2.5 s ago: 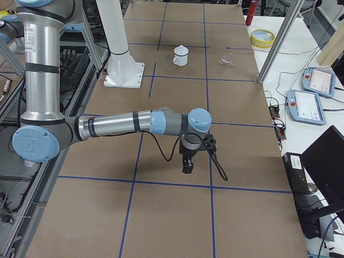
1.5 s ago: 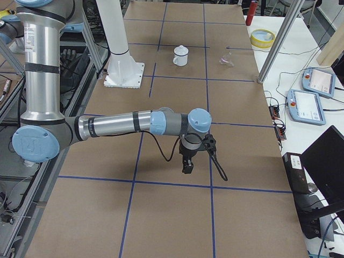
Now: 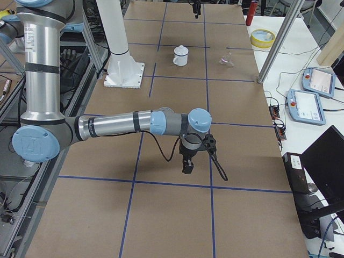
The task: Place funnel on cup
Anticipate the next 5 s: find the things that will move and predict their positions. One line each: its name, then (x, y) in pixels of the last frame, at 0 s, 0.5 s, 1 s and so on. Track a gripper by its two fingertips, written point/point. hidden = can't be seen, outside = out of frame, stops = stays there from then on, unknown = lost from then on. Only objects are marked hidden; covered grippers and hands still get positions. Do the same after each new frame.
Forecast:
white cup lid: (181, 50) (181, 50) (181, 50) (181, 50) (181, 50) (181, 49) (182, 46) (182, 44) (182, 41) (180, 39) (178, 38)
robot's left gripper: (198, 19)/(195, 22) (191, 31)/(191, 36) (184, 40)/(185, 46) (181, 45)/(182, 50) (181, 46)/(182, 50) (181, 46)/(181, 51) (181, 48)/(181, 51) (181, 46)/(181, 49) (185, 28)/(184, 30) (182, 27)/(181, 29) (176, 41)/(175, 43)

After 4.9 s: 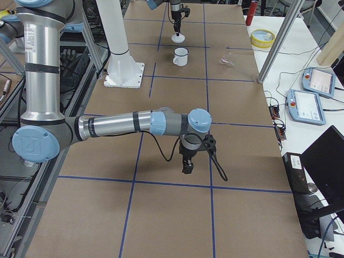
white cup lid: (178, 38) (176, 41) (175, 44) (173, 48) stops
robot's left gripper: (176, 40)/(176, 42) (173, 45)/(172, 47) (173, 46)/(172, 48) (174, 46)/(173, 48) (175, 44)/(173, 48) (187, 35)/(188, 38) (200, 40)/(206, 39) (215, 51)/(224, 47) (221, 57)/(230, 51) (224, 57)/(231, 53) (227, 57)/(230, 55)

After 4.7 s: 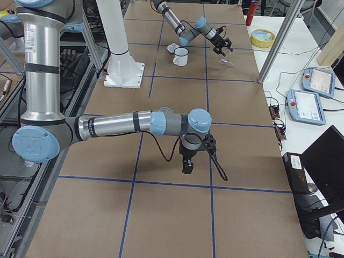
clear funnel: (226, 60) (228, 58) (229, 57) (227, 51) (216, 41) (199, 33) (189, 37) (180, 41) (181, 46) (181, 50) (181, 52)
robot's left gripper: (225, 58)/(231, 53) (228, 56)/(230, 55) (232, 52)/(233, 51) (233, 43)/(233, 42) (219, 34)/(219, 34) (200, 33)/(201, 34) (188, 40)/(188, 40) (184, 46)/(185, 46) (184, 54)/(184, 55) (183, 56)/(183, 56) (182, 55)/(183, 57)

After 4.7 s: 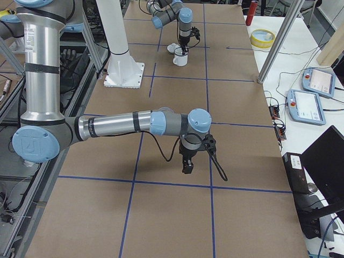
robot's left gripper: (183, 56)/(183, 56) (182, 54)/(184, 58) (186, 42)/(188, 49) (200, 22)/(197, 28) outside/(199, 4) outside outside stops

